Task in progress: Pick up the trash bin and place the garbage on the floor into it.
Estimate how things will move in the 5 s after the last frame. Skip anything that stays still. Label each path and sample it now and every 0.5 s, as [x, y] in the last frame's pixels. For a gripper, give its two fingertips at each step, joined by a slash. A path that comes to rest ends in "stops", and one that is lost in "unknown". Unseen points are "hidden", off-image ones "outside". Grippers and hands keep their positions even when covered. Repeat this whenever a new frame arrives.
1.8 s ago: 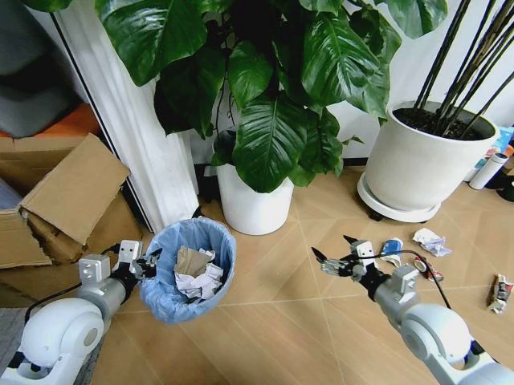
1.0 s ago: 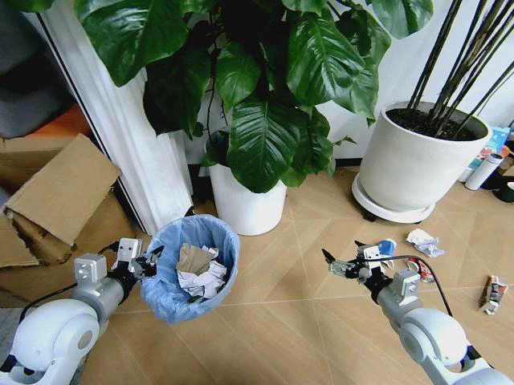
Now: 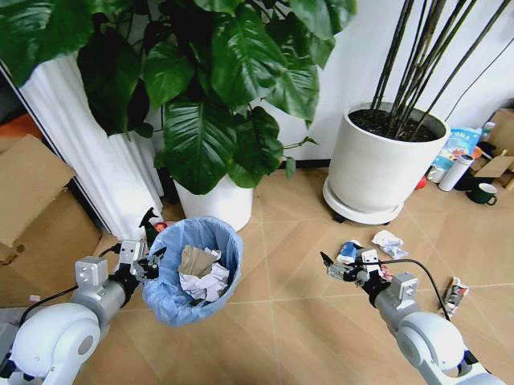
crushed black and white carton: [453, 298] [419, 298] [385, 299] [357, 300] [353, 304] [358, 323] [362, 338] stops
crushed red soda can: [384, 272] [352, 272] [321, 272] [294, 273] [289, 277] [290, 293] [292, 306] stops
crumpled white paper: [390, 244] [361, 244] [332, 244] [307, 245] [302, 248] [304, 261] [306, 273] stops
blue and white paper cup: [349, 253] [320, 254] [291, 255] [266, 256] [260, 260] [260, 274] [260, 286] stops
robot's right gripper: [351, 245]/[323, 253] [350, 248]/[322, 255] [350, 250]/[322, 257] [350, 251]/[322, 258] [350, 252]/[322, 259] [349, 253]/[322, 260] [349, 259]/[322, 266] [365, 279]/[337, 282] [376, 311]/[348, 310] [381, 327]/[354, 321] [385, 331]/[358, 324]

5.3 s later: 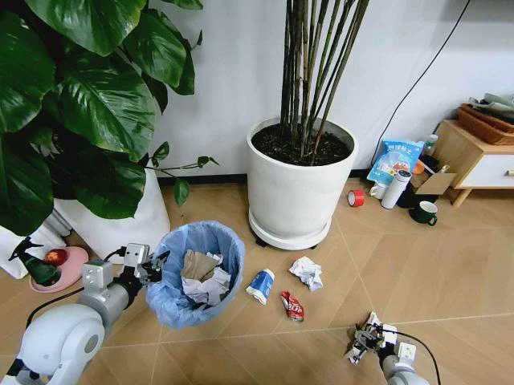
trash bin with blue liner: [196, 274] [197, 274] [197, 274] [198, 275] [198, 276] [204, 271] [213, 258] [217, 252] [216, 253] [214, 253] [201, 260]
crushed black and white carton: [362, 338] [369, 340] [372, 339] [366, 320] [346, 274] [307, 222] [262, 190] [236, 194] [220, 212] [223, 249] [212, 254]
robot's left gripper: [168, 254]/[168, 254] [169, 254]/[169, 254] [169, 254]/[169, 254] [170, 255]/[170, 255] [169, 256]/[170, 256] [176, 254]/[177, 254] [190, 234]/[190, 234] [197, 234]/[197, 234] [192, 235]/[192, 235] [187, 235]/[187, 235] [176, 242]/[176, 242]
robot's right gripper: [384, 332]/[358, 325] [378, 329]/[361, 325] [371, 329]/[367, 328] [367, 309]/[367, 309] [340, 254]/[340, 254] [295, 204]/[295, 204] [252, 179]/[252, 179] [219, 182]/[219, 182] [219, 193]/[207, 200] [243, 182]/[216, 196] [318, 209]/[293, 217]

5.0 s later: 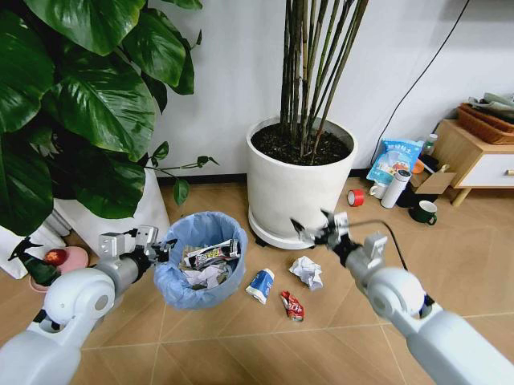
trash bin with blue liner: [201, 260] [201, 259] [201, 259] [201, 258] [203, 259] [205, 259] [204, 260] [205, 262] [213, 260] [221, 253] [222, 250]
crushed black and white carton: [212, 254] [212, 254] [213, 253] [212, 253] [215, 253] [217, 253] [216, 254] [217, 257] [224, 254] [232, 248] [231, 245]
crushed red soda can: [292, 306] [292, 306] [292, 306] [292, 306] [293, 304] [295, 302] [299, 282] [297, 243] [265, 190] [235, 203] [225, 248]
robot's left gripper: [176, 242]/[176, 242] [174, 240]/[174, 240] [175, 242]/[176, 242] [174, 240]/[174, 240] [177, 241]/[178, 241] [179, 241]/[179, 241] [179, 241]/[180, 241] [180, 244]/[180, 244] [186, 243]/[186, 243] [199, 234]/[199, 234] [201, 232]/[201, 232]
robot's right gripper: [318, 209]/[293, 217] [320, 280]/[298, 289] [306, 296]/[287, 308] [301, 297]/[282, 308] [304, 300]/[284, 310] [298, 300]/[289, 305] [302, 296]/[293, 300] [296, 235]/[287, 238] [268, 183]/[257, 186] [238, 197]/[227, 203] [246, 213]/[224, 227]

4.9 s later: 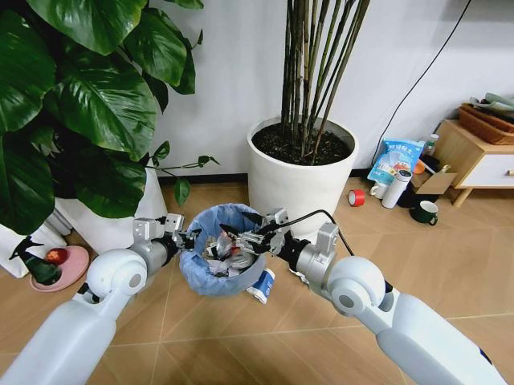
trash bin with blue liner: [223, 249] [215, 251] [209, 250] [204, 248] [203, 248] [203, 249] [204, 251] [206, 254] [208, 257] [212, 258] [221, 250]
crushed black and white carton: [233, 245] [225, 245] [219, 244] [214, 243] [213, 243] [214, 243] [215, 245] [217, 248] [219, 252] [222, 253] [231, 245]
crushed red soda can: [228, 243] [213, 269] [207, 268] [201, 268] [200, 268] [201, 269] [201, 271] [203, 274] [205, 277] [209, 278] [218, 268]
crumpled white paper: [306, 273] [306, 273] [306, 273] [306, 273] [303, 274] [299, 275] [299, 278] [287, 251] [272, 217] [255, 190] [235, 201]
robot's left gripper: [200, 231]/[200, 231] [192, 233]/[192, 233] [180, 229]/[180, 229] [177, 230]/[177, 230] [178, 231]/[178, 231] [178, 231]/[178, 231] [178, 232]/[179, 232] [178, 235]/[178, 235] [179, 238]/[179, 238] [188, 239]/[188, 239] [197, 230]/[198, 230]
robot's right gripper: [243, 215]/[225, 226] [280, 197]/[255, 208] [325, 236]/[302, 244] [333, 261]/[313, 269] [311, 264]/[292, 270] [305, 266]/[294, 270] [301, 270]/[301, 270] [309, 254]/[309, 254] [291, 211]/[291, 211] [262, 173]/[262, 173] [236, 186]/[235, 186]

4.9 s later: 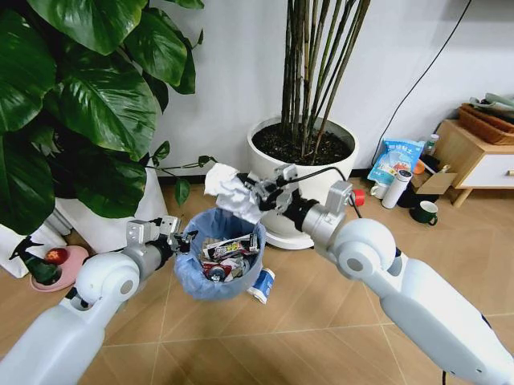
trash bin with blue liner: [220, 253] [222, 243] [211, 240] [200, 237] [193, 234] [194, 231] [195, 231] [194, 231] [192, 230] [191, 231] [192, 235]
crushed black and white carton: [230, 248] [232, 239] [221, 235] [211, 231] [203, 227] [205, 224] [206, 225] [205, 224] [203, 224] [202, 224] [203, 228]
crumpled white paper: [234, 192] [234, 222] [220, 230] [206, 238] [197, 240] [198, 238] [199, 238] [197, 238] [195, 239] [194, 240] [196, 244]
blue and white paper cup: [260, 286] [260, 286] [260, 286] [260, 286] [260, 286] [260, 286] [260, 286] [261, 286] [262, 285] [263, 283] [270, 271]
robot's left gripper: [197, 233]/[197, 233] [200, 225]/[200, 225] [198, 226]/[198, 226] [175, 219]/[175, 219] [167, 216]/[167, 216] stops
robot's right gripper: [240, 178]/[239, 178] [233, 199]/[227, 203] [243, 186]/[223, 198] [298, 210]/[273, 218] [290, 255]/[267, 261] [277, 281]/[253, 281] [280, 283]/[256, 281] [276, 286]/[253, 282] [274, 289]/[251, 285] [270, 290]/[256, 287] [270, 285]/[268, 285]

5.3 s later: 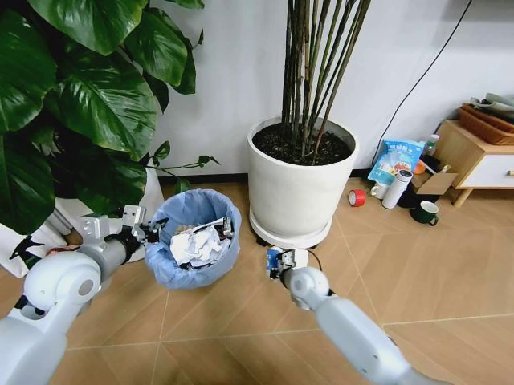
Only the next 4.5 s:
trash bin with blue liner: [193, 238] [191, 244] [206, 248] [223, 244] [225, 241] [225, 239] [216, 243] [208, 247] [207, 250] [206, 253]
crushed black and white carton: [204, 231] [202, 237] [216, 242] [233, 239] [235, 236] [234, 234] [226, 237] [218, 240] [218, 243] [217, 245]
crumpled white paper: [197, 246] [196, 251] [212, 255] [229, 251] [230, 248] [229, 246] [222, 249] [216, 253] [215, 257] [214, 259]
blue and white paper cup: [274, 262] [286, 224] [278, 182] [247, 194] [231, 218] [216, 237] [204, 241] [194, 245] [192, 249] [190, 253]
robot's left gripper: [166, 221]/[167, 221] [165, 225]/[165, 225] [180, 231]/[181, 231] [203, 224]/[203, 224] [203, 221]/[203, 221] [204, 220]/[204, 220] [191, 224]/[192, 224] [184, 229]/[184, 229] [183, 232]/[183, 233] [181, 235]/[181, 235]
robot's right gripper: [273, 271]/[273, 271] [286, 237]/[286, 237] [281, 188]/[281, 188] [249, 207]/[248, 207] [248, 217]/[236, 222] [259, 209]/[233, 220] [293, 198]/[264, 210] [329, 222]/[298, 234] [330, 234]/[299, 246] [328, 240]/[297, 252]

